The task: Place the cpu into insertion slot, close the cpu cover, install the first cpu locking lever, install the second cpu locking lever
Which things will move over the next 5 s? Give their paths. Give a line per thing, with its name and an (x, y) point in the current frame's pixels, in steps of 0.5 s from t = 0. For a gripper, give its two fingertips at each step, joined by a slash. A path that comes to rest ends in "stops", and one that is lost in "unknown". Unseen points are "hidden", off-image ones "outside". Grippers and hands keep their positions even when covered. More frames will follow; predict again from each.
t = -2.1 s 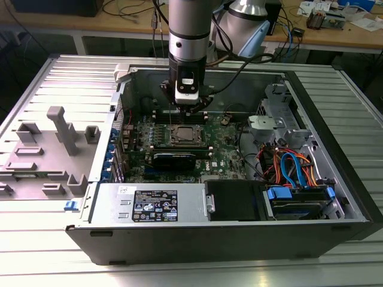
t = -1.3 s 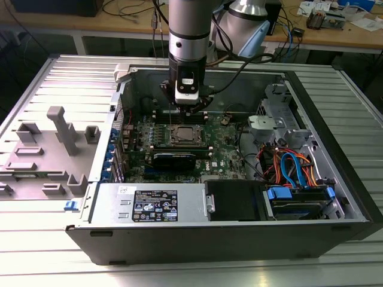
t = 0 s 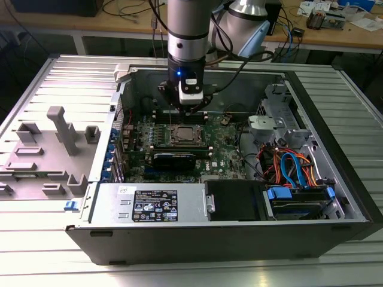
gripper: (182, 120)/(182, 120) (179, 120)/(179, 120) (174, 120)/(174, 120) (174, 120)/(173, 120) (174, 120)/(173, 120) (174, 120)/(173, 120) (173, 120)/(173, 120) (173, 120)/(173, 120) (169, 120)/(169, 120) stops

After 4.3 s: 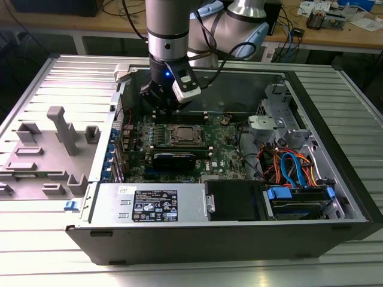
metal cpu locking lever: (171, 116) (171, 116) (171, 116) (171, 116) (171, 116) (171, 116) (171, 116) (171, 116) (171, 116) (171, 116) (178, 119)
gripper: (168, 120)/(168, 120) (167, 119)/(167, 119) (164, 119)/(164, 119) (164, 118)/(163, 118) (163, 118)/(163, 118) (163, 118)/(163, 118) (163, 118)/(163, 118) (161, 118)/(161, 118) (161, 115)/(160, 115) (165, 110)/(165, 110) (169, 111)/(169, 111)

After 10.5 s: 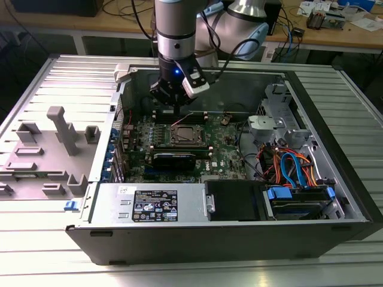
gripper: (176, 115)/(176, 115) (177, 115)/(177, 115) (179, 116)/(179, 116) (181, 116)/(181, 116) (183, 116)/(183, 116) (185, 116)/(184, 116) (187, 117)/(187, 117) stops

